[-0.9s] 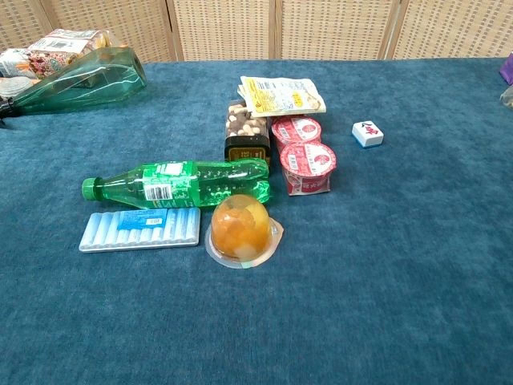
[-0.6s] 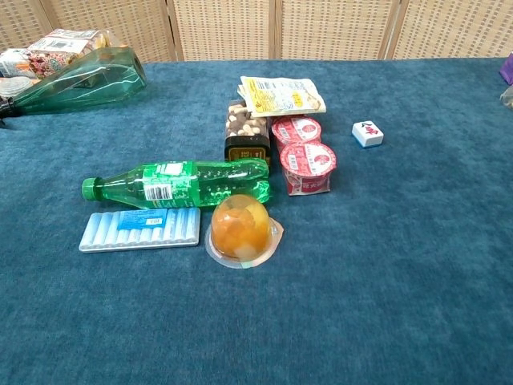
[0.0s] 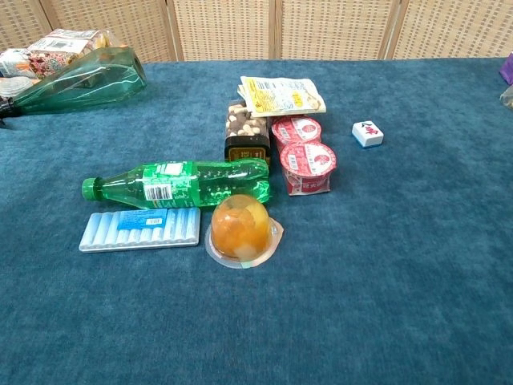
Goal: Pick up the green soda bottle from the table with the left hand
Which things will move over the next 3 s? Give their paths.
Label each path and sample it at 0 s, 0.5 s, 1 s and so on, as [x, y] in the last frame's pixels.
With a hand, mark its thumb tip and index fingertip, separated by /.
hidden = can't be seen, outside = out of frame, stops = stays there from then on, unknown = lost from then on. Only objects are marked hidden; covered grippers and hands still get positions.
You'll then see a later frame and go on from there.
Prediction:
green soda bottle: [184, 184] [184, 184] [184, 184] [180, 188] [164, 170] [139, 93] hidden
light blue ribbed plastic case: [140, 229] [140, 229] [140, 229] [138, 237] stops
chocolate snack jar with black lid: [247, 135] [247, 135] [247, 135] [247, 135] [242, 130] [238, 128] [238, 128]
left robot hand: outside [66, 197]/[119, 123] [135, 207]/[175, 142] [161, 208]/[189, 157] [158, 185]/[180, 145] [131, 102]/[150, 62] outside

